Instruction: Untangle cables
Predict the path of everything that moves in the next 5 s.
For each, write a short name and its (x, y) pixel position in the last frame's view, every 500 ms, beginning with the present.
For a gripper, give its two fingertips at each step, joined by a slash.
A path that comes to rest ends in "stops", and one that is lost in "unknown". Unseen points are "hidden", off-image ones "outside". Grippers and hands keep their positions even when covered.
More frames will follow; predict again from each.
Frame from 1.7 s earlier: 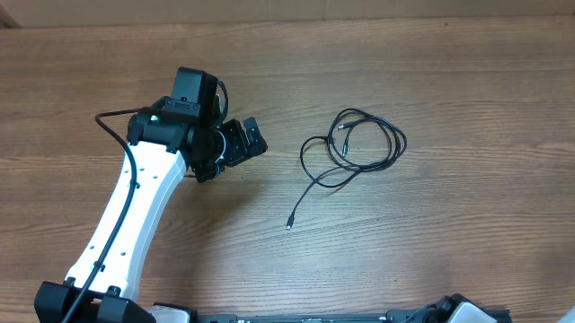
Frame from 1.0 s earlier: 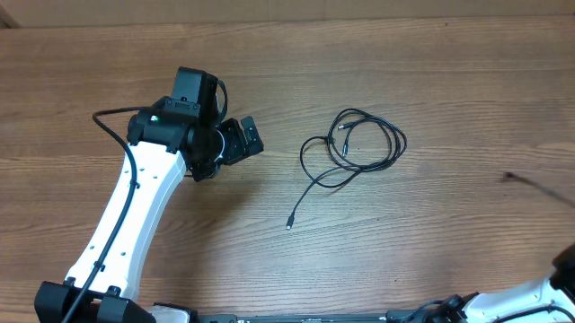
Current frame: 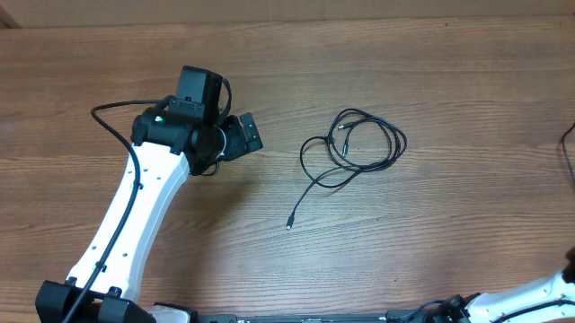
short black cable: (349, 161) (349, 161) (349, 161) (324, 163) (293, 165) (286, 165) stops
long black cable: (358, 148) (358, 148) (358, 148) (334, 152) (305, 157) (299, 158) stops
robot's left gripper: (216, 157)/(258, 139) (252, 155)/(290, 144) (296, 163)/(319, 156) (270, 177)/(270, 177) (225, 156)/(225, 156) (223, 162)/(223, 162) (218, 175)/(218, 175) (219, 168)/(220, 168) (225, 170)/(226, 170) (227, 170)/(227, 170) (232, 155)/(232, 155)
robot's right gripper: outside (468, 94)/(496, 125) (401, 104)/(436, 125) (376, 114)/(413, 130) (346, 128)/(383, 137) (346, 128)/(384, 137) (346, 128)/(384, 137) (346, 127)/(384, 137) (344, 117)/(381, 125) (345, 126)/(383, 140) (344, 124)/(379, 143)

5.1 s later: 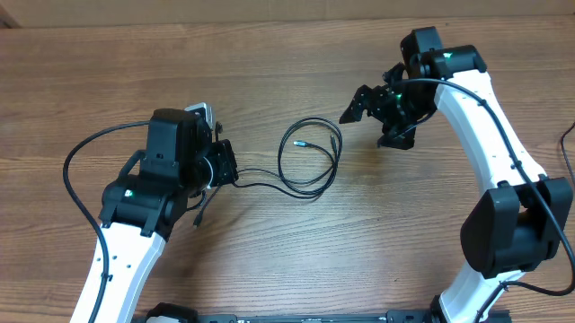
robot's left gripper: (231, 154)/(231, 154) (223, 148)/(223, 148) (233, 154)/(233, 154) (245, 158)/(245, 158) (246, 158)/(246, 158) (246, 158)/(246, 158) (246, 153)/(246, 153) (245, 154)/(246, 154) (242, 153)/(242, 153) (235, 150)/(235, 150) (234, 147)/(234, 147)
robot's right gripper: (342, 121)/(375, 141) (304, 124)/(340, 146) (322, 129)/(362, 153) (360, 128)/(405, 157) (362, 155)/(400, 184) (348, 169)/(381, 199) stops

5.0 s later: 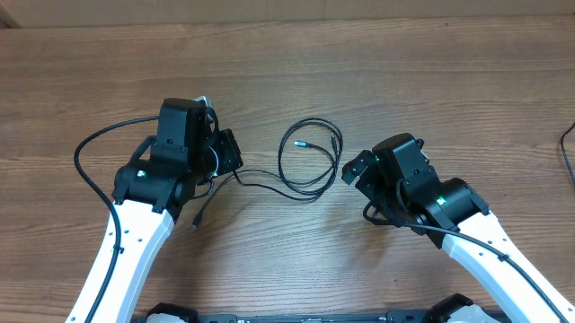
long black cable: (297, 158) (298, 157) (299, 157) (300, 157) (299, 147) (297, 137) (305, 133) (354, 131) (399, 127) (419, 114) (419, 107)
robot's left gripper: (234, 147)/(234, 147) (235, 144)/(235, 143) (242, 144)/(242, 144) (255, 146)/(255, 146) (260, 98)/(260, 98) (247, 67)/(247, 67) (231, 89)/(231, 89) (223, 111)/(232, 106) (226, 134)/(254, 115) (271, 168)/(310, 153) (294, 196)/(323, 174)
robot's right gripper: (348, 170)/(381, 199) (348, 170)/(381, 199) (348, 170)/(381, 199) (347, 167)/(380, 196) (334, 149)/(365, 175) (297, 179)/(334, 163) (309, 145)/(309, 145) (342, 98)/(342, 98) outside outside (469, 14)/(469, 14)

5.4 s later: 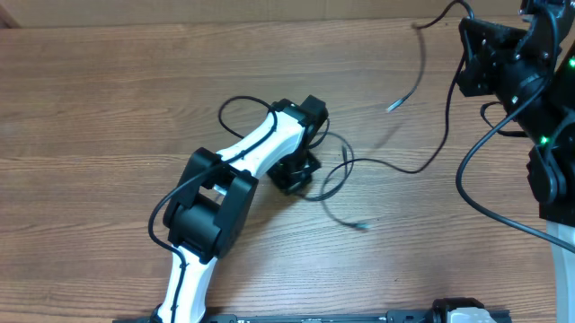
short black cable: (293, 178) (225, 170) stops
long black cable: (419, 111) (454, 81) (480, 101) (534, 97) (544, 57) (513, 55) (501, 78) (478, 86) (457, 89) stops
robot's left gripper: (296, 191)/(297, 191) (217, 178)/(217, 178) (215, 176)/(215, 176) (203, 171)/(203, 171) (215, 175)/(215, 175) (218, 175)/(218, 175) (221, 176)/(221, 176) (249, 156)/(249, 156) (223, 115)/(261, 107) (112, 116)/(152, 84) (115, 115)/(155, 83)
robot's right gripper: (466, 24)/(466, 24) outside outside outside outside outside (536, 39)/(536, 39) (486, 26)/(526, 47) (377, 97)/(412, 113) (282, 170)/(306, 185) (256, 183)/(274, 182)

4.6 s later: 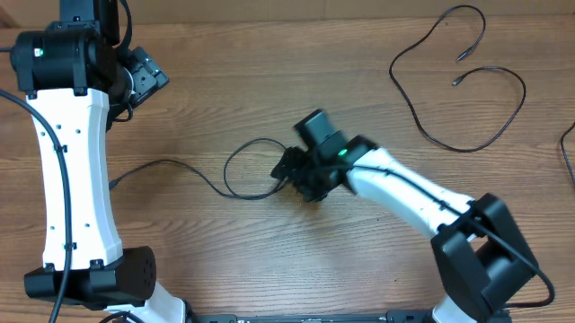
short black cable: (223, 174) (223, 174) (223, 174) (226, 170) (231, 165) (231, 165) (235, 165) (254, 163) (270, 160) (277, 159) (285, 158)
robot's right gripper: (274, 175)/(297, 188) (254, 183)/(269, 181) (272, 197)/(284, 194) (281, 162)/(295, 162) (296, 146)/(333, 144) (268, 167)/(292, 180) (296, 178)/(296, 178) (330, 138)/(340, 133) (307, 141)/(343, 142) (315, 160)/(331, 173) (335, 164)/(335, 164)

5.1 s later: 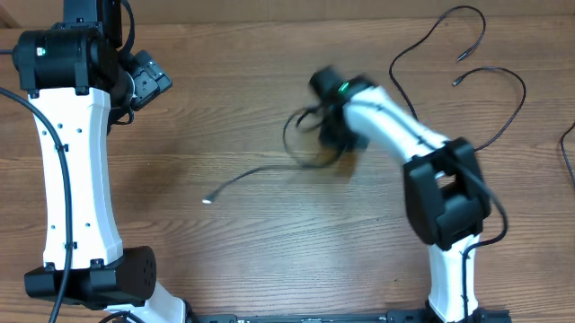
short black cable: (288, 155) (308, 134) (327, 112) (335, 103) stops
long black cable: (457, 89) (457, 89) (457, 89) (457, 89) (457, 89) (457, 89) (464, 87) (472, 85) (480, 83) (492, 67) (504, 52)
robot's right gripper: (347, 141)/(347, 141) (373, 64)/(373, 64) (409, 69)/(413, 69) (392, 95)/(392, 95) (442, 88)/(442, 88) (396, 90)/(396, 90) (406, 89)/(406, 89) (498, 82)/(499, 82) (509, 58)/(546, 81) (511, 117)/(527, 130) outside

